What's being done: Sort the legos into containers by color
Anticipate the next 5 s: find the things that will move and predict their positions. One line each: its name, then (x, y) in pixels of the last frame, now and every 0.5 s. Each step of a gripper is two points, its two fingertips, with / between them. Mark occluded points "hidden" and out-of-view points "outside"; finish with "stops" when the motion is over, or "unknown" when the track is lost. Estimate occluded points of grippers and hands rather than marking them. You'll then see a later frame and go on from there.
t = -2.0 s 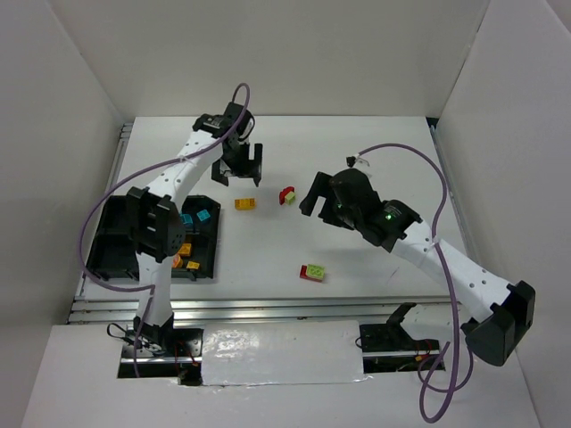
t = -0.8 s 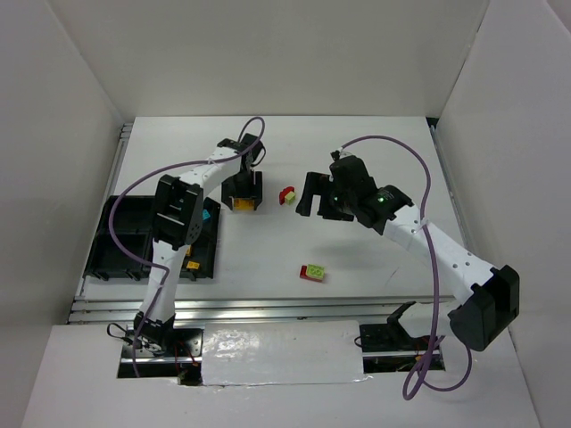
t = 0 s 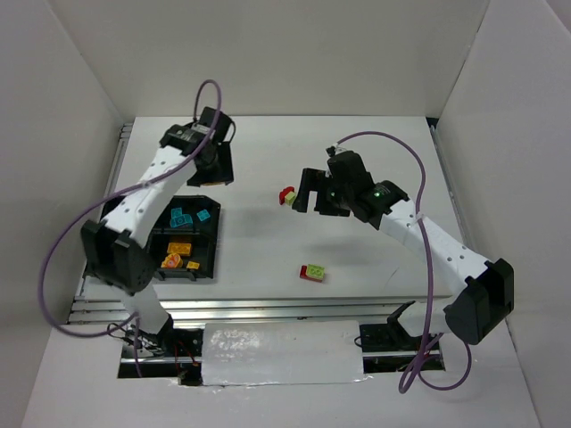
yellow rectangular brick: (212, 181) (183, 228) (180, 250) (193, 253) hidden hidden hidden hidden hidden (193, 253) (193, 253)
lime rectangular brick: (315, 271) (315, 271) (315, 271) (315, 271) (315, 271) (315, 271) (315, 271) (314, 270) (311, 262) (296, 214) (306, 189)
red rectangular brick: (311, 274) (311, 274) (311, 274) (311, 274) (311, 274) (311, 274) (311, 274) (311, 274) (309, 266) (297, 217) (310, 191)
robot's left gripper: (201, 184)/(225, 182) (161, 246)/(186, 243) (156, 251)/(188, 245) (183, 210)/(213, 204) (278, 206)/(307, 210) (295, 247)/(323, 254) (301, 260)/(328, 268) (303, 269)/(325, 275) (306, 268)/(322, 272) (285, 202)/(299, 203) (299, 185)/(308, 194)
robot's right gripper: (295, 205)/(323, 208) (294, 207)/(322, 210) (294, 207)/(322, 210) (308, 219)/(338, 225) (359, 196)/(386, 216) (358, 205)/(385, 224) (357, 209)/(384, 226) (357, 211)/(384, 227) (357, 212)/(384, 228) (346, 192)/(366, 213) (308, 172)/(316, 199)

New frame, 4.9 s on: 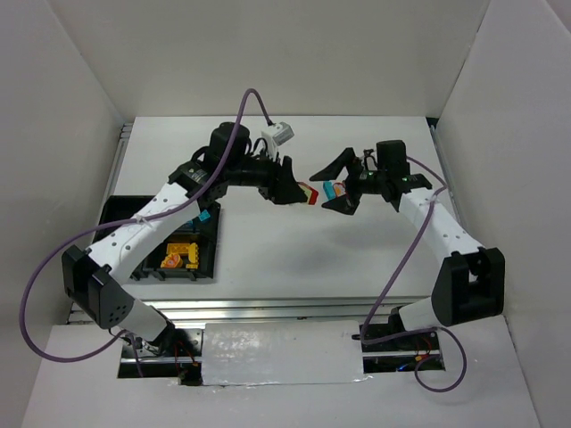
lime rectangular brick: (303, 192) (312, 182) (317, 174) (315, 173) (297, 171) (285, 169) hidden (138, 202) (132, 203) (126, 205) (128, 216)
red rectangular brick: (308, 193) (318, 185) (325, 178) (325, 176) (327, 173) (334, 169) (344, 170) (342, 177) (329, 180) (325, 183) (321, 184)
robot's left gripper: (298, 189)/(307, 197) (311, 172)/(319, 182) (313, 170)/(321, 179) (310, 168)/(317, 177) (289, 166)/(297, 173) (256, 167)/(269, 170) (173, 185)/(189, 179) (134, 207)/(148, 197) (122, 209)/(135, 198) (114, 210)/(127, 198) (111, 214)/(133, 195)
robot's right gripper: (311, 179)/(323, 204) (308, 158)/(308, 187) (312, 160)/(308, 178) (312, 162)/(310, 175) (319, 161)/(317, 173) (325, 151)/(326, 161) (334, 172)/(340, 180) (335, 172)/(343, 178) (317, 181)/(326, 184) (314, 183)/(322, 186) (311, 184)/(319, 187)

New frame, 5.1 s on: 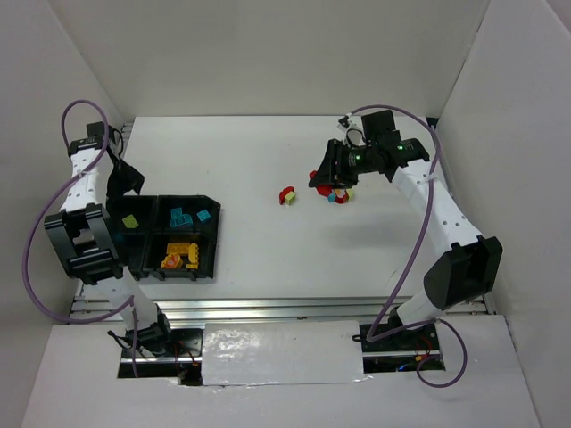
red rectangular brick: (320, 184) (308, 181) (314, 174) (322, 166) (319, 161) (315, 161) (314, 160) (304, 165) (266, 162) hidden (117, 242)
robot's left gripper: (113, 213)/(135, 193) (217, 156)/(240, 153) (279, 157)/(299, 176) (295, 152)/(314, 174) (311, 160)/(328, 183) (311, 152)/(330, 175) (313, 154)/(328, 172) (309, 156)/(325, 173) (244, 159)/(267, 165) (120, 228)/(139, 211) (108, 256)/(121, 236)
robot's right gripper: (310, 185)/(318, 187) (297, 182)/(304, 185) (304, 171)/(309, 179) (310, 162)/(315, 171) (307, 158)/(311, 166) (303, 160)/(306, 168) (302, 160)/(306, 167) (299, 154)/(308, 173) (326, 159)/(339, 182) (329, 161)/(343, 183) (320, 168)/(336, 187)

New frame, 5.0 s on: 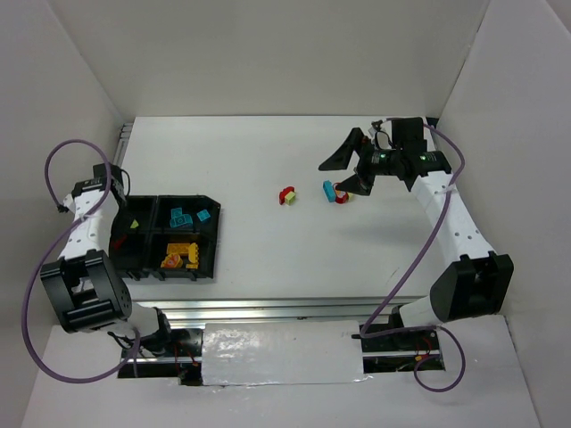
small lime square brick: (290, 198) (290, 198) (290, 198) (290, 198) (290, 198) hidden hidden hidden hidden (304, 169) (301, 173)
red curved brick: (286, 194) (286, 194) (286, 194) (286, 194) (286, 194) (285, 196) (283, 198) (288, 194) (300, 179) (305, 172) (303, 176)
robot's left gripper: (108, 256)/(120, 236) (109, 254)/(122, 235) (106, 255)/(121, 230) (215, 157)/(243, 153) (280, 184)/(302, 192) (281, 190)/(297, 196) (279, 195)/(293, 200) (285, 186)/(296, 192) (301, 173)/(305, 178) (307, 169)/(307, 174) (304, 174)/(305, 178)
robot's right gripper: (320, 167)/(336, 186) (319, 168)/(335, 187) (315, 164)/(331, 183) (324, 158)/(344, 177) (334, 169)/(355, 187) (333, 173)/(353, 192) (330, 174)/(350, 192) (336, 163)/(354, 184) (322, 156)/(336, 178) (310, 155)/(317, 169) (307, 158)/(311, 167)

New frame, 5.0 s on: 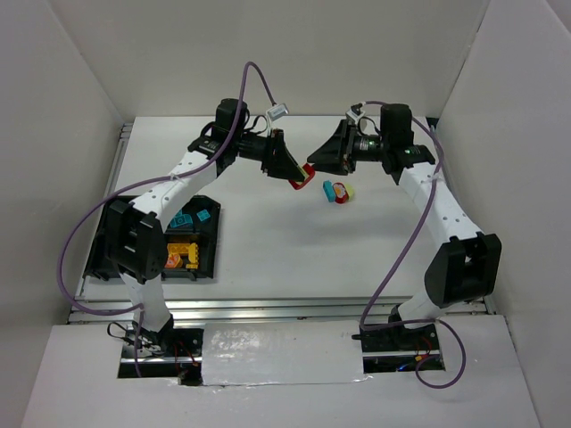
small lime square brick: (301, 174) (301, 174) (300, 172) (301, 175) (302, 179) (311, 178) (310, 177) (310, 177) (310, 175) (308, 166) (317, 153)
red curved brick: (302, 177) (302, 177) (300, 177) (300, 180) (303, 183) (311, 183) (311, 184) (310, 183) (310, 180) (308, 170) (320, 159)
robot's left gripper: (304, 174)/(305, 179) (304, 175)/(305, 179) (301, 174)/(303, 177) (300, 170)/(307, 177) (292, 153)/(304, 166) (304, 170)/(316, 188) (304, 171)/(314, 187) (309, 178)/(313, 184) (308, 175)/(313, 181) (308, 167)/(313, 171) (320, 157)/(323, 158)
robot's right gripper: (307, 159)/(311, 167) (304, 168)/(308, 173) (306, 172)/(307, 173) (304, 176)/(304, 177) (310, 182)/(311, 183) (318, 178)/(320, 179) (319, 178)/(321, 179) (318, 178)/(319, 179) (306, 167)/(323, 184) (316, 168)/(327, 180) (318, 163)/(321, 171)

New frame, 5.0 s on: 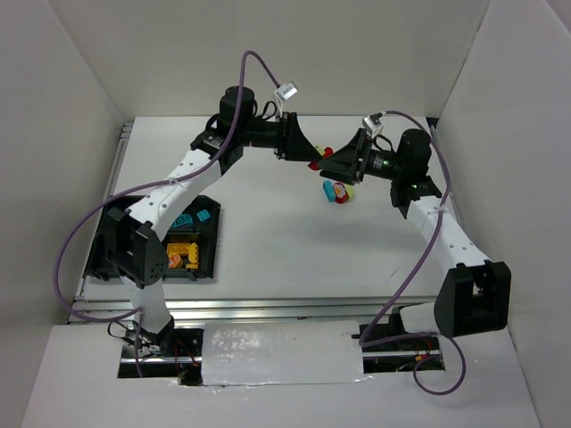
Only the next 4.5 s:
small lime square brick: (318, 152) (311, 150) (311, 150) (311, 148) (302, 141) hidden (135, 205) (142, 215) (143, 220) hidden
red curved brick: (320, 159) (315, 157) (315, 157) (315, 155) (313, 168) (313, 177) (308, 178) (305, 176) (302, 171) (300, 167)
robot's left gripper: (320, 157)/(323, 159) (315, 157)/(316, 157) (315, 156)/(315, 156) (316, 155)/(316, 154) (301, 144)/(301, 144) (205, 150)/(215, 144) (126, 210)/(134, 202) (117, 217)/(138, 197) (217, 158)/(236, 152) (291, 159)/(293, 160)
robot's right gripper: (318, 163)/(321, 172) (321, 155)/(320, 158) (321, 154)/(320, 156) (321, 152)/(319, 153) (319, 166)/(320, 165) (318, 175)/(321, 175) (312, 176)/(315, 176) (308, 178)/(312, 178) (308, 158)/(310, 161) (304, 162)/(305, 163)

